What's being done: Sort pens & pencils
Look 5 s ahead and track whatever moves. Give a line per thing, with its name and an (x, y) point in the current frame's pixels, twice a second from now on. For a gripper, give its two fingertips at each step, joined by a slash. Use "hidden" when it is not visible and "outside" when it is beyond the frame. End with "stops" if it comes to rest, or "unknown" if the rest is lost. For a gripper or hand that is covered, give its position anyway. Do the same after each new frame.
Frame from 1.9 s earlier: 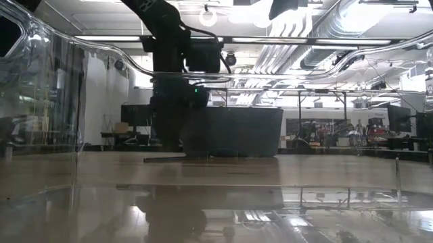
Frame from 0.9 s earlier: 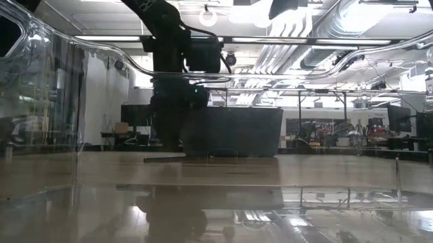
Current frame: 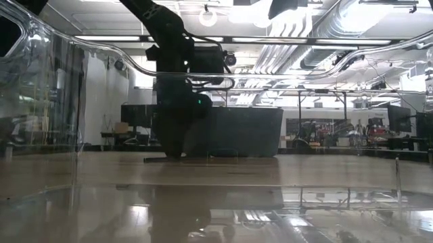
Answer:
pencil: (178, 159) (178, 159) (181, 159) (190, 160) (195, 160) (196, 160) (196, 160) (196, 160) (197, 160) (198, 160) (199, 154)
robot's left gripper: (171, 160)/(175, 159) (169, 160)/(174, 160) (169, 160)/(173, 160) (180, 151)/(181, 151) (185, 150)/(189, 149) (181, 151)/(185, 150) (181, 153)/(185, 153) (177, 162)/(180, 162) (177, 162)/(177, 162) stops

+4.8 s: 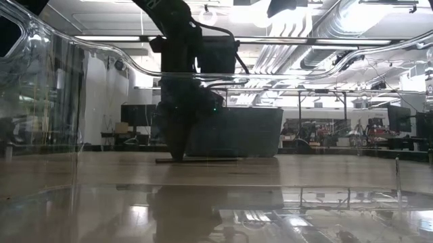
pencil: (198, 160) (200, 146) (200, 112) (196, 58) (193, 25) hidden hidden hidden (230, 193) (231, 191) (233, 186)
robot's left gripper: (175, 162)/(175, 162) (176, 150)/(176, 150) (182, 118)/(182, 117) (172, 69)/(172, 68) (175, 6)/(174, 5) outside outside outside outside outside outside
robot's right gripper: (266, 16)/(267, 19) (266, 16)/(267, 19) (266, 16)/(267, 19) (266, 16)/(267, 19) (265, 15)/(267, 19) (266, 16)/(268, 19) (267, 14)/(268, 17) (268, 14)/(269, 18) (268, 14)/(269, 18) (266, 5)/(267, 9) outside

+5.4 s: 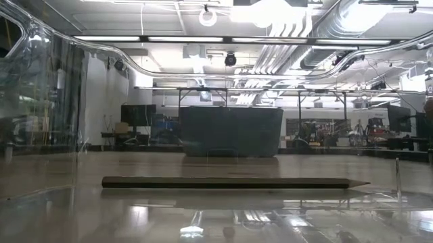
robot's left gripper: outside outside outside outside outside (143, 4)/(142, 2) (134, 23)/(133, 21) (134, 39)/(133, 37) (131, 71)/(130, 69) (108, 111)/(105, 111) (88, 133)/(84, 133)
robot's right gripper: outside outside outside outside outside (331, 1)/(327, 10) (332, 16)/(329, 24) (332, 31)/(329, 39) (335, 41)/(332, 48) (342, 70)/(339, 77) (352, 79)/(348, 87)

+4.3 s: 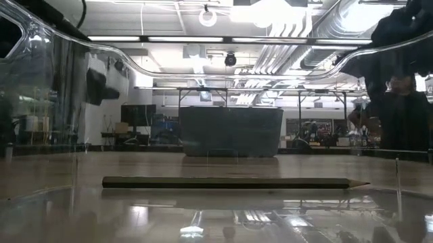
robot's left gripper: (119, 95)/(116, 93) (97, 127)/(94, 127) (77, 140)/(73, 140) (99, 127)/(96, 127) (108, 117)/(106, 117) (102, 120)/(99, 120) (88, 136)/(83, 136) (90, 134)/(86, 135) (90, 134)/(86, 135) (90, 134)/(86, 135) (102, 101)/(98, 101)
robot's right gripper: (340, 59)/(336, 67) (349, 80)/(345, 87) (354, 80)/(350, 87) (354, 80)/(350, 87) (354, 80)/(350, 87) (355, 83)/(350, 90) (355, 94)/(351, 100) stops

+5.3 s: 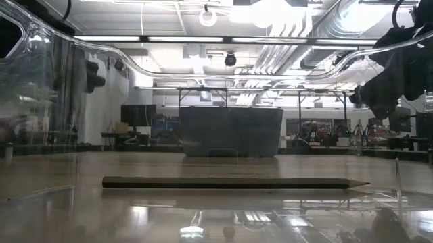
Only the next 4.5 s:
robot's left gripper: (104, 84)/(100, 84) (104, 71)/(101, 70) (104, 71)/(101, 70) (103, 58)/(100, 56) stops
robot's right gripper: (355, 94)/(351, 100) (355, 94)/(351, 100) (352, 76)/(348, 83) (350, 56)/(345, 64) stops

